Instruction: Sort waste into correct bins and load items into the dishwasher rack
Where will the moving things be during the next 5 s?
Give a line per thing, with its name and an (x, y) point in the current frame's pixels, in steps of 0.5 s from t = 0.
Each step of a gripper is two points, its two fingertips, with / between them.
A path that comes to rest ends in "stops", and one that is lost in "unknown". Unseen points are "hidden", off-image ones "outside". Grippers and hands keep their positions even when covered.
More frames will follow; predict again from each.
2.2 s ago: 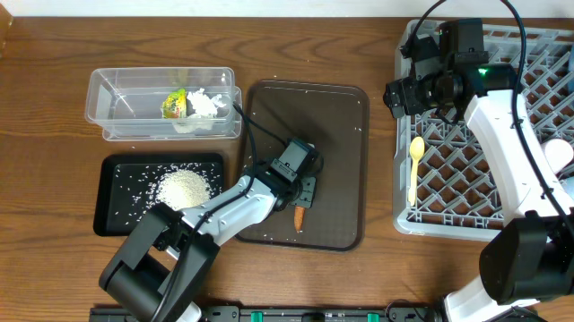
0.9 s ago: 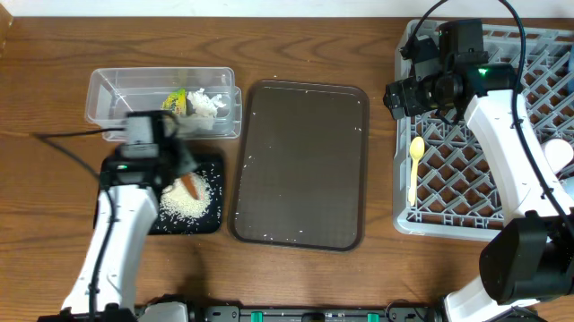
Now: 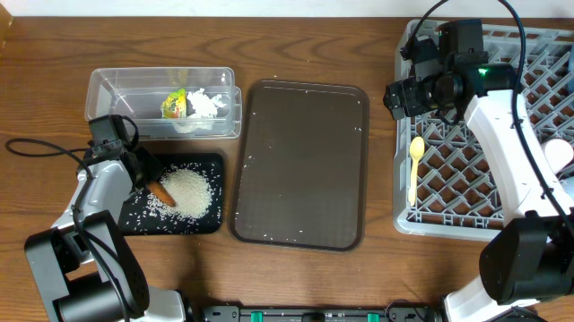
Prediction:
orange carrot: (156, 188) (157, 183) (159, 179) (160, 174) (160, 168) (159, 166) (159, 166) hidden (159, 166) stops
black tray with rice: (160, 194) (161, 189) (162, 184) (163, 178) (163, 173) stops
robot's left gripper: (139, 178)/(149, 170) (141, 163)/(151, 155) (151, 158)/(161, 150) (168, 152)/(177, 144) (166, 152)/(176, 145) (184, 159)/(203, 155) (177, 181)/(212, 176) (166, 182)/(205, 180) (144, 190)/(193, 188) stops
robot's right gripper: (385, 102)/(422, 92) (385, 102)/(422, 92) (385, 102)/(422, 92) (385, 102)/(422, 92) (383, 102)/(423, 91) (387, 88)/(428, 84) (449, 121)/(493, 134) (457, 129)/(507, 139) (460, 160)/(513, 169) (449, 186)/(499, 197) (447, 191)/(497, 203)

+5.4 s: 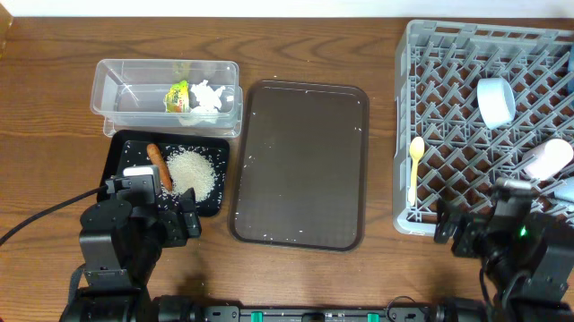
robot's left gripper: (143, 192)/(193, 190) (143, 192)/(193, 190) (143, 192)/(193, 190) (143, 192)/(193, 190) (143, 192)/(193, 190) (143, 192)/(194, 190) (143, 194)/(194, 192) (155, 193)/(201, 192) (157, 180)/(203, 180) stops
robot's right gripper: (438, 203)/(490, 209) (427, 171)/(480, 166) (431, 171)/(485, 169) (423, 184)/(473, 182) stops

